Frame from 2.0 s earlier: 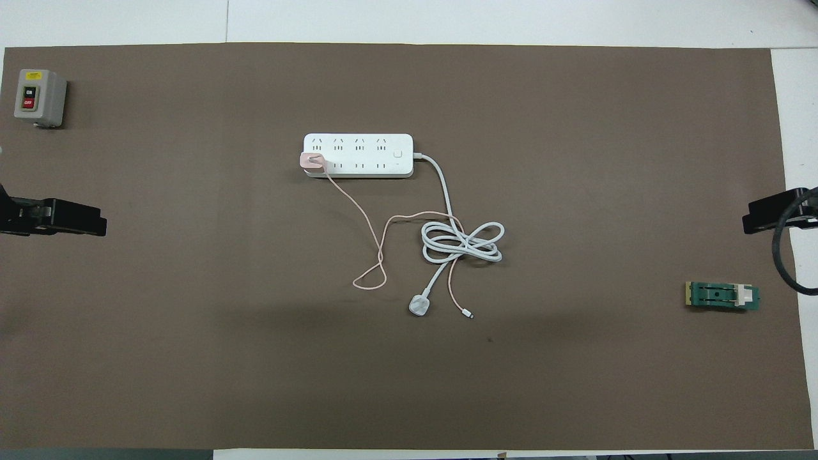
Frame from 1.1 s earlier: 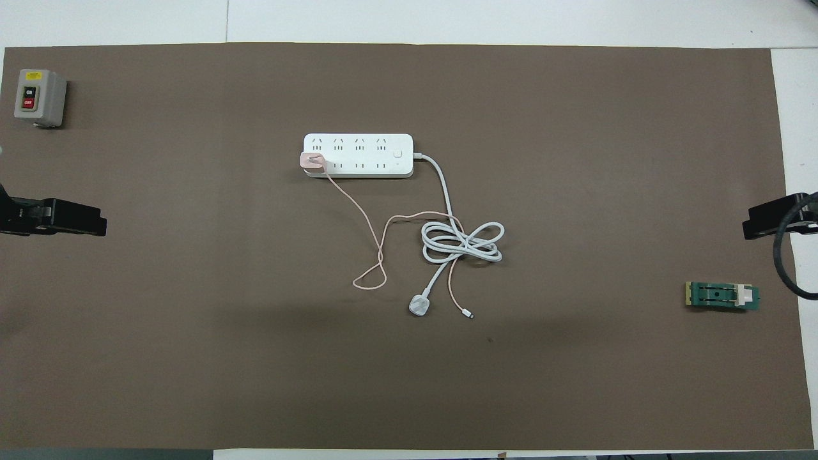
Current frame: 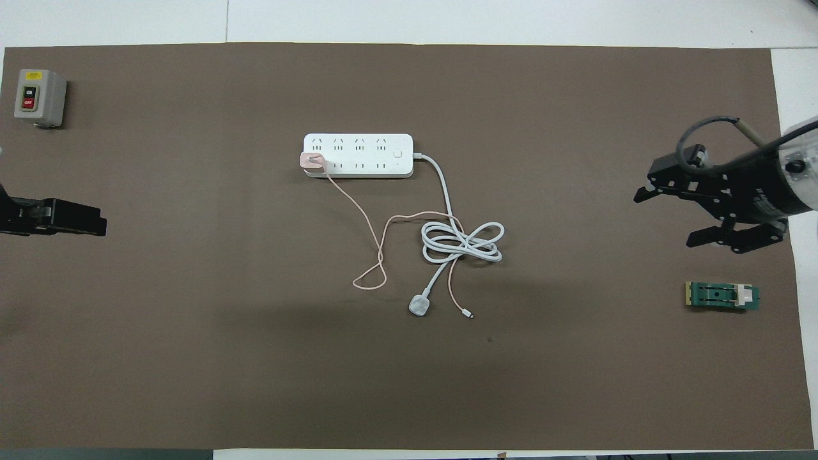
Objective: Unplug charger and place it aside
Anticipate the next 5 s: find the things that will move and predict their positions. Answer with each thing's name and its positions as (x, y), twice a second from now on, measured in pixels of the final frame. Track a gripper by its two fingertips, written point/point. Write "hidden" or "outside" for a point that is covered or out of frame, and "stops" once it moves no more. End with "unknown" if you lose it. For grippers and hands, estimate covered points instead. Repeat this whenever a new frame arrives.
robot's left gripper: (97, 226)/(26, 227) (97, 226)/(26, 227) (97, 226)/(26, 227) (98, 229)/(26, 232) (141, 200)/(91, 250) (223, 148)/(215, 203) (280, 118)/(281, 166) (310, 127)/(310, 174) (315, 136)/(314, 181) (314, 142)/(313, 181) (314, 155)/(314, 171)
robot's right gripper: (687, 237)/(638, 197) (562, 217)/(534, 166) (478, 205)/(466, 154) (432, 190)/(427, 143) (410, 180)/(407, 135) (388, 176)/(385, 133) (391, 173)/(387, 131) (389, 172)/(385, 130) (386, 177)/(381, 136) stops

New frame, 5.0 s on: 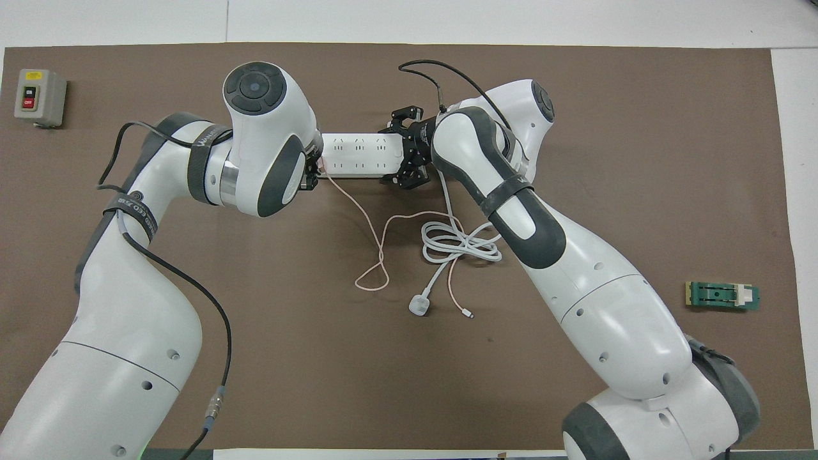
pink charger with cable: (312, 161) (312, 161) (312, 161) (305, 160) (264, 162) (198, 192) (166, 233) (168, 262) (176, 275) stops
robot's left gripper: (314, 155)/(314, 170) (314, 155)/(314, 170) (314, 155)/(313, 169) (307, 155)/(305, 170) (275, 156)/(267, 171) (214, 188)/(198, 195) (177, 235)/(162, 237) (176, 251)/(159, 254) (158, 251)/(118, 259) (96, 219)/(44, 227) (12, 228)/outside
robot's right gripper: (385, 176)/(381, 136) (385, 176)/(381, 136) (385, 176)/(381, 136) (385, 176)/(381, 136) (381, 177)/(376, 136) (382, 177)/(377, 135) (407, 153)/(403, 108) (451, 144)/(442, 93) (533, 143)/(505, 94) (646, 135)/(596, 113) (757, 144)/(693, 143)

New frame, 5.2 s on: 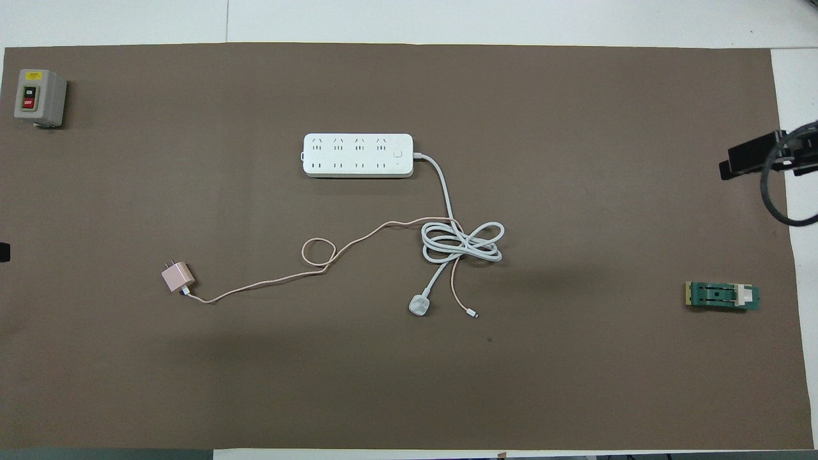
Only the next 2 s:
robot's left gripper: outside (53, 250)/outside (97, 230)/(24, 227) (98, 231)/(26, 231) (99, 233)/(27, 235)
robot's right gripper: (794, 167)/(726, 171) outside/(751, 218) stops

